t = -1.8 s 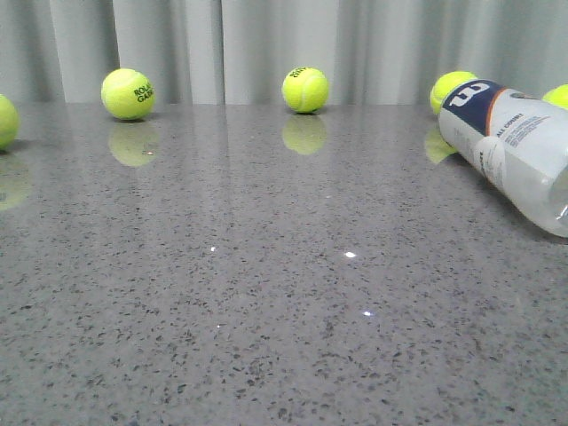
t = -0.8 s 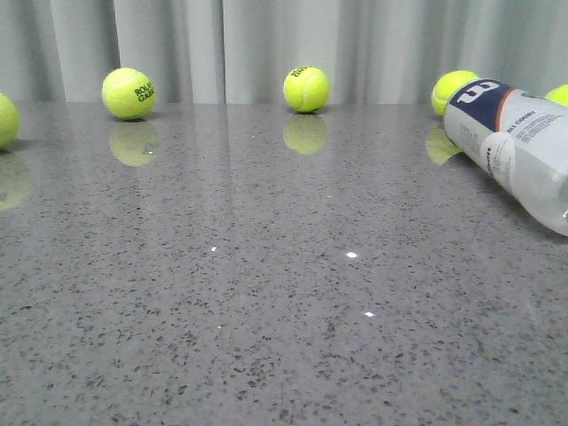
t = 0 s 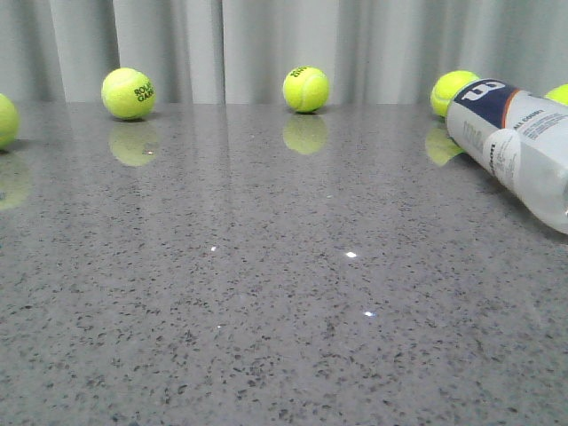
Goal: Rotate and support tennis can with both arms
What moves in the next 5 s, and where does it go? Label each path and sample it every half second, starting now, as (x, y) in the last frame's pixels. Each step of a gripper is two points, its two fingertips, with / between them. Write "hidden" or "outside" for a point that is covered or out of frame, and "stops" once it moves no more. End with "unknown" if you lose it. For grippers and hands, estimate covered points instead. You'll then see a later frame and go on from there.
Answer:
Wilson tennis ball can: (531, 152) (522, 153) (467, 131) (412, 110) (366, 99) (353, 130) (346, 147) (343, 153) stops
robot's right gripper: outside outside (525, 137)/outside (506, 108)/(565, 125) (403, 127)/(393, 93) (386, 166)/(377, 131) (386, 169)/(375, 127) (391, 101)/(380, 61) (413, 14)/(413, 14) outside outside

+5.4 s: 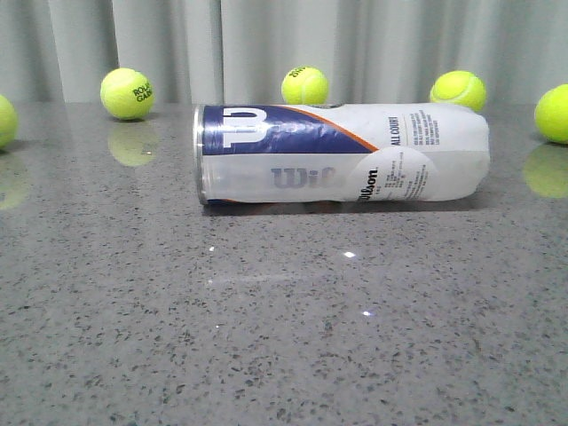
Wilson tennis ball can: (342, 153) (343, 154) (342, 153) (342, 153) (343, 153) (346, 139) (351, 117) (279, 63) (186, 0) (201, 9) (200, 46)
robot's left gripper: outside outside outside outside (100, 148)/(135, 92) (246, 147)/(266, 101) (276, 88)/(278, 82) outside outside outside outside

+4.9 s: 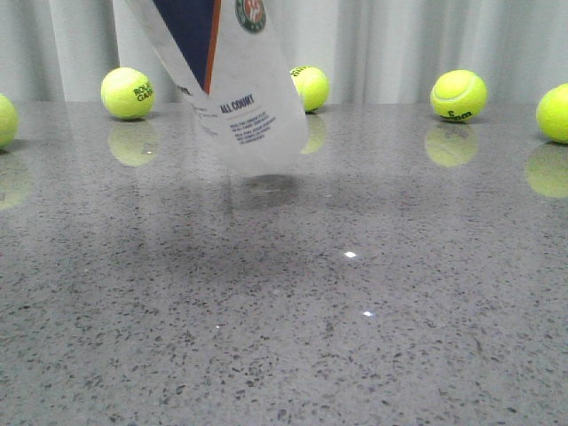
Wilson tennis ball can: (209, 43) (167, 59) (179, 56) stops

